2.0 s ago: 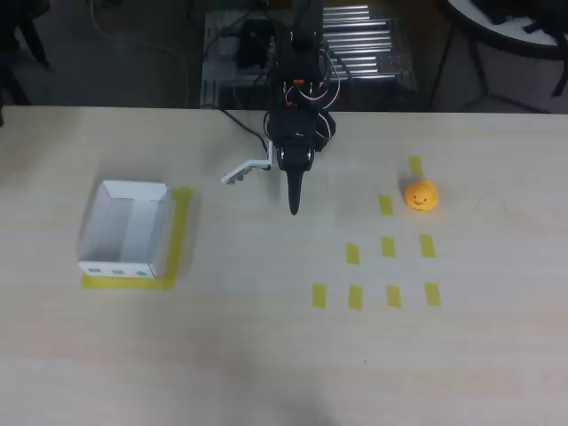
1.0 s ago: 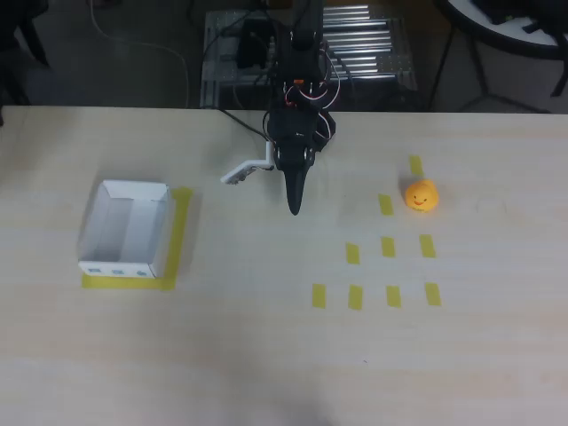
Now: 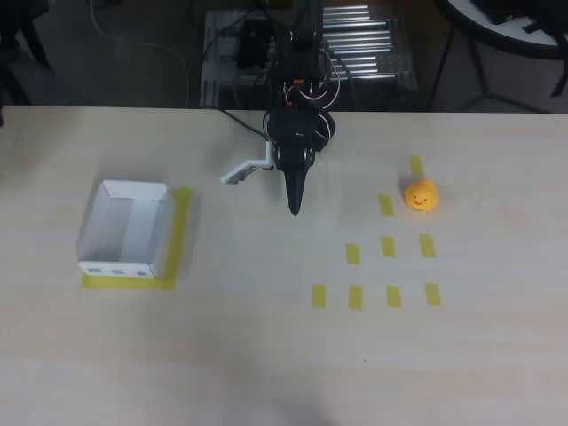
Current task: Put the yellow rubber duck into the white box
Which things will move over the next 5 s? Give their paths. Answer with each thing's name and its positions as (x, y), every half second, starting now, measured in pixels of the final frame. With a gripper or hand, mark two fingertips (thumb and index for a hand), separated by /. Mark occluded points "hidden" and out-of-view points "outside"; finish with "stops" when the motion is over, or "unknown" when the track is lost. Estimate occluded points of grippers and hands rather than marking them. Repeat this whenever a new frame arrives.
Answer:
human hand: outside outside outside outside outside outside outside outside (4, 178)/(30, 159) (12, 182)/(40, 162) (19, 184)/(46, 165)
gripper: (295, 216)/(295, 216) (294, 217)/(294, 217) (296, 213)/(296, 213) (302, 191)/(302, 191) (315, 173)/(318, 177) (333, 170)/(385, 189) (352, 173)/(414, 186) (367, 167)/(427, 178) (373, 175)/(430, 187) (378, 183)/(436, 196) (384, 184)/(440, 197)

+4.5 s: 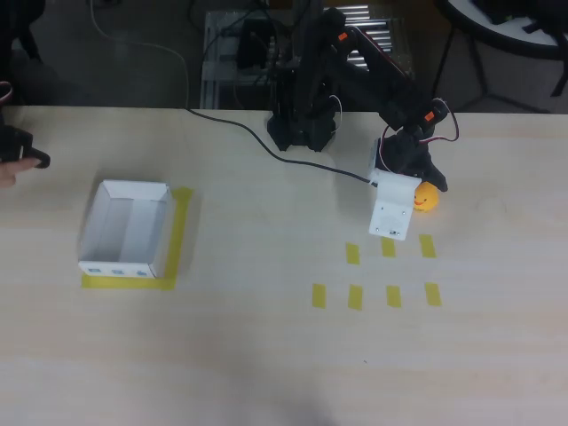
yellow rubber duck: (422, 195) (422, 195) (422, 195) (422, 195) (422, 195) hidden (408, 196) (373, 169) (272, 131) (176, 134) (152, 165)
human hand: (12, 182)/(40, 162) (19, 184)/(46, 165) (25, 186)/(51, 169) (27, 189)/(55, 171) (32, 193)/(43, 175) (29, 193)/(35, 175) (25, 193)/(29, 174) outside outside outside outside
gripper: (378, 183)/(436, 196) (384, 184)/(440, 197) (386, 186)/(442, 199) (388, 189)/(444, 202) (386, 193)/(437, 206) (391, 195)/(407, 199) (400, 202)/(412, 206) (394, 182)/(404, 184) (249, 136)/(248, 132) (168, 143)/(163, 139) (150, 176)/(143, 176)

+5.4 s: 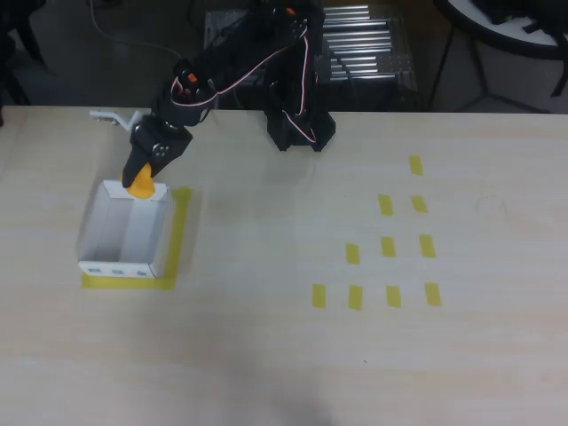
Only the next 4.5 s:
yellow rubber duck: (140, 180) (142, 187) (133, 189) (120, 201) (119, 216) stops
gripper: (136, 188)/(128, 188) (139, 194)/(131, 196) (131, 196)/(121, 197) (124, 196)/(107, 197) (122, 200)/(103, 201) (145, 201)/(143, 201) (259, 177)/(259, 177) (290, 209)/(290, 209) (292, 210)/(292, 210) (296, 210)/(296, 210)

